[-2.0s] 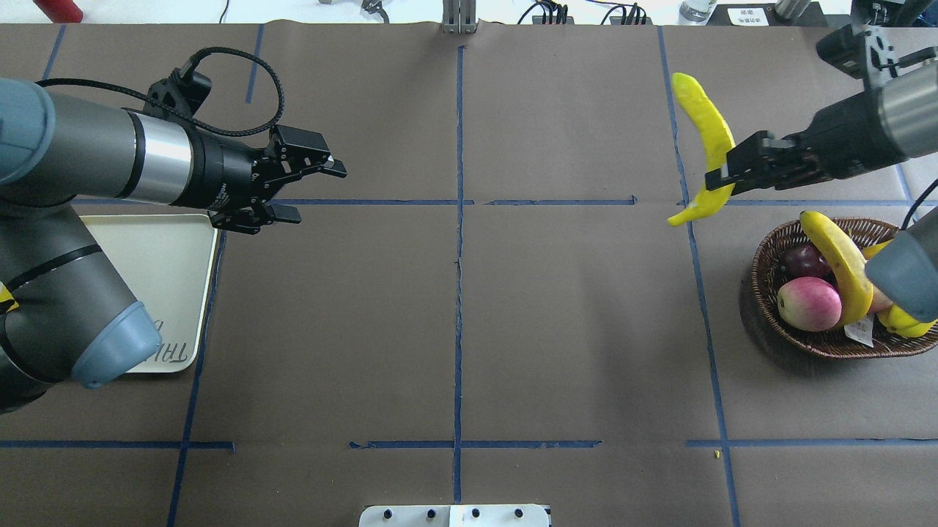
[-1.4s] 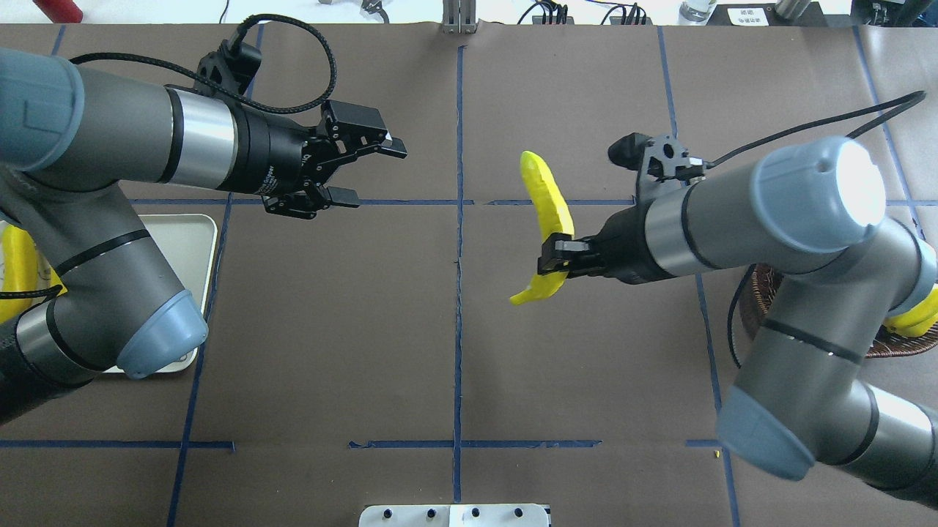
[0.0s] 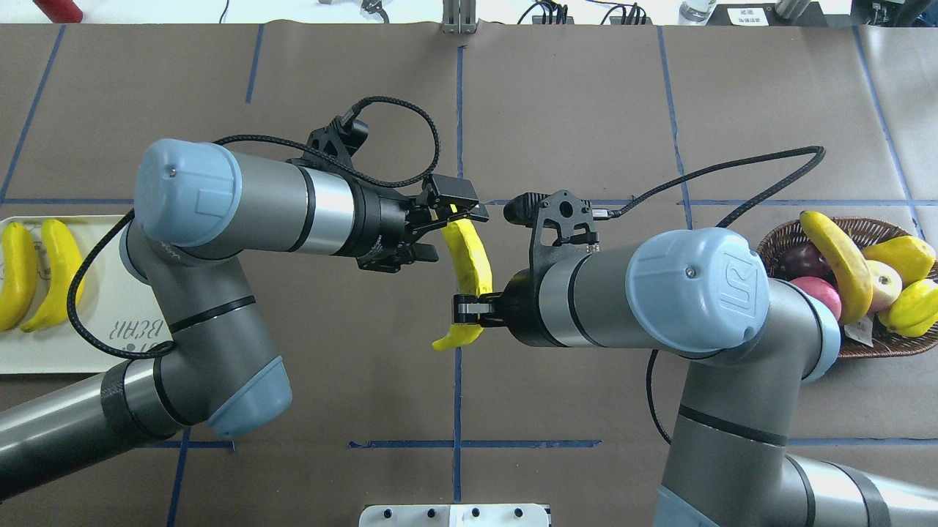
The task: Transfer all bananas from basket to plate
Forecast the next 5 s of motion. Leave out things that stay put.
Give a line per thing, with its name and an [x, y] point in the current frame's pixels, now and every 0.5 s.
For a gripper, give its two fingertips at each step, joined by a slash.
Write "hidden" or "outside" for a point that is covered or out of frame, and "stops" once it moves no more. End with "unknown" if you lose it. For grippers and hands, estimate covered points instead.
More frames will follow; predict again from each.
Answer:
slender bright yellow banana: [471, 278] [452, 264] [433, 250] [360, 250] [227, 263] [123, 275] [111, 279] stops
robot's left gripper: [441, 260]/[485, 226] [459, 254]/[476, 241] [451, 241]/[468, 228] [350, 217]/[368, 208] [186, 249]/[206, 243] [114, 256]/[134, 251] [104, 262]/[124, 257] [90, 259]/[142, 245] [134, 229]/[189, 214] [173, 221]/[228, 205] [189, 228]/[244, 212]
robot's right gripper: [458, 314]/[484, 314] [455, 317]/[484, 317] [447, 316]/[508, 315] [473, 312]/[540, 311] [529, 288]/[593, 292] [541, 283]/[604, 287] [543, 281]/[606, 285] [608, 264]/[670, 272] [755, 255]/[816, 253] [843, 270]/[899, 258] [853, 276]/[906, 266]

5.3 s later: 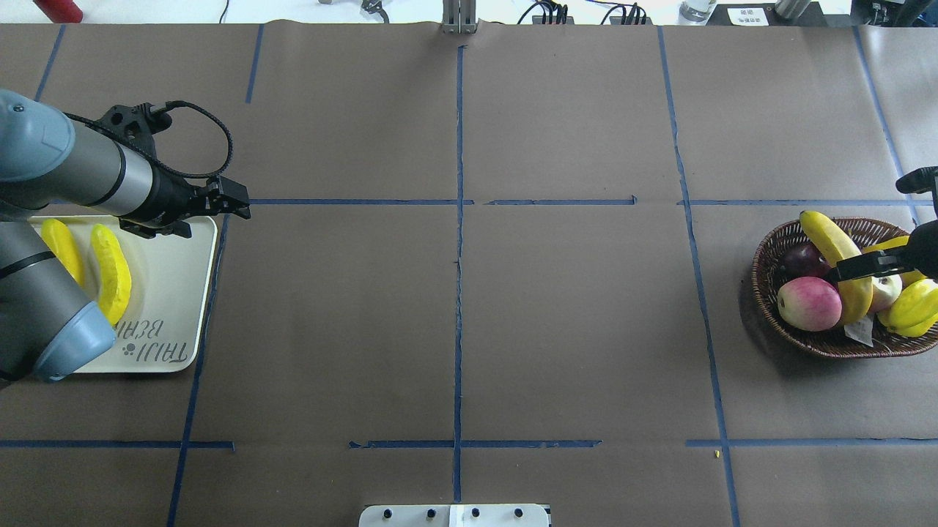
thick golden yellow banana: [843, 265] [843, 265] [843, 267] [856, 254] [824, 237] [635, 206] [520, 254] [483, 273] [460, 287] stops
robot's left gripper: [189, 229]/[244, 213] [191, 229]/[245, 211] [192, 229]/[246, 210] [194, 229]/[246, 210] [208, 225]/[260, 204] [293, 222]/[339, 190] [355, 213]/[394, 168] [412, 226]/[453, 182] [424, 244]/[466, 204] [434, 261]/[476, 223] [449, 258]/[473, 236]
robot's right gripper: [830, 275]/[882, 268] [824, 280]/[875, 274] [833, 279]/[857, 276] [848, 263]/[869, 260] [784, 225]/[803, 225] [616, 211]/[637, 216] [501, 266]/[522, 270] [451, 303]/[472, 305] stops

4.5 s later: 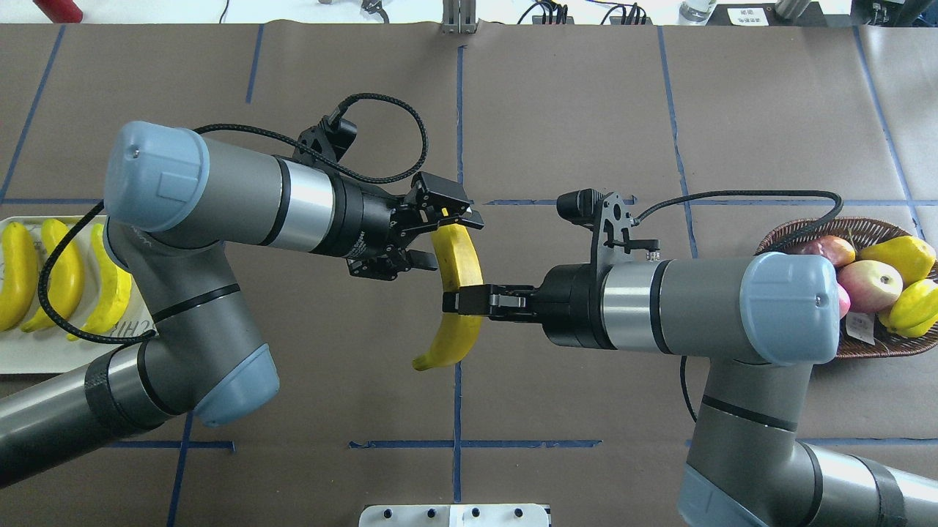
thick golden yellow banana: [457, 291] [457, 293] [456, 293] [412, 261] [352, 246] [193, 264] [150, 279] stops
robot's left gripper: [434, 260]/[475, 223] [448, 258]/[474, 235] [450, 255]/[466, 241] [411, 223]/[427, 208] [284, 203]/[302, 193] [188, 230]/[206, 221] [133, 251]/[154, 243] [120, 253]/[172, 233] [108, 218]/[166, 201] outside/[51, 149] outside
robot's right gripper: [444, 302]/[466, 304] [444, 300]/[466, 303] [437, 297]/[481, 304] [440, 290]/[492, 300] [470, 290]/[520, 300] [489, 279]/[538, 291] [498, 270]/[547, 283] [541, 234]/[592, 248] [672, 196]/[731, 193] [852, 168]/[904, 156] outside

